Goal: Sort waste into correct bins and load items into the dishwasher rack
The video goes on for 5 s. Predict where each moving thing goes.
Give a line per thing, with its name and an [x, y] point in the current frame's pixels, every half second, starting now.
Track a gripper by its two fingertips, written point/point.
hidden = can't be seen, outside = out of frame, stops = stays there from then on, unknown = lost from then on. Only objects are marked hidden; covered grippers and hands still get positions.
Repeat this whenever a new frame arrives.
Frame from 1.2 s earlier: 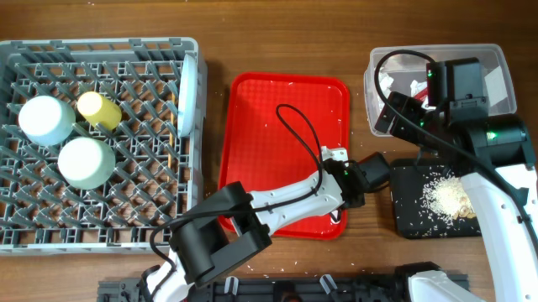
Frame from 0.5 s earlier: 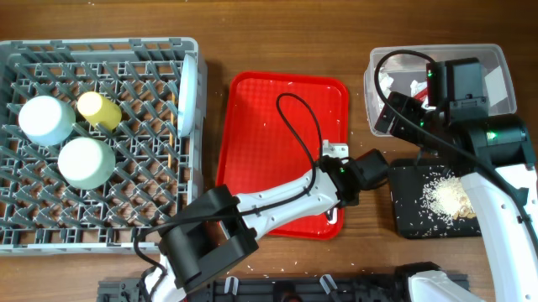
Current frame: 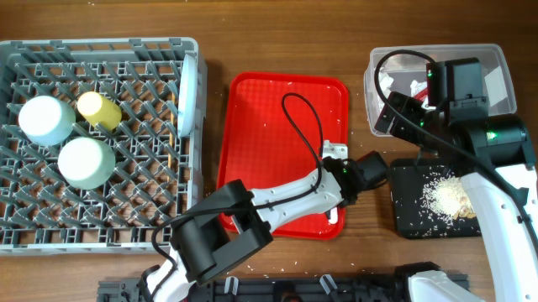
white plastic utensil: [332, 193] [328, 194] [314, 193] [285, 180] [237, 151] [190, 122] [171, 110] stops
robot's left gripper: [321, 187]/[335, 188] [328, 188]/[329, 188] [328, 193]/[328, 193] [266, 141]/[266, 141] [140, 87]/[144, 88] [154, 107]/[157, 107] [143, 173]/[192, 181] stops
robot's right gripper: [385, 112]/[430, 129] [385, 112]/[430, 129] [385, 112]/[430, 129] [385, 112]/[430, 129] [385, 112]/[430, 129] [385, 112]/[430, 129] [385, 112]/[430, 129] [384, 112]/[429, 129] [400, 124]/[445, 134] [364, 159]/[406, 147] [360, 163]/[402, 151]

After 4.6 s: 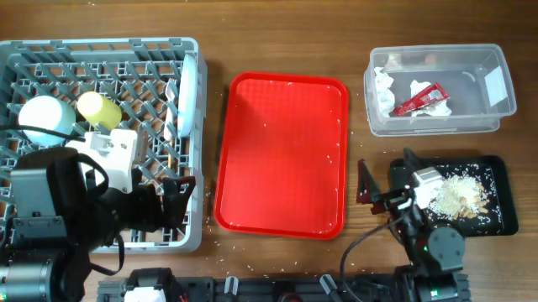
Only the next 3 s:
robot's left gripper: [143, 173]/[192, 181] [143, 173]/[192, 181] [163, 161]/[207, 176] [166, 159]/[209, 174] [138, 161]/[180, 159] stops

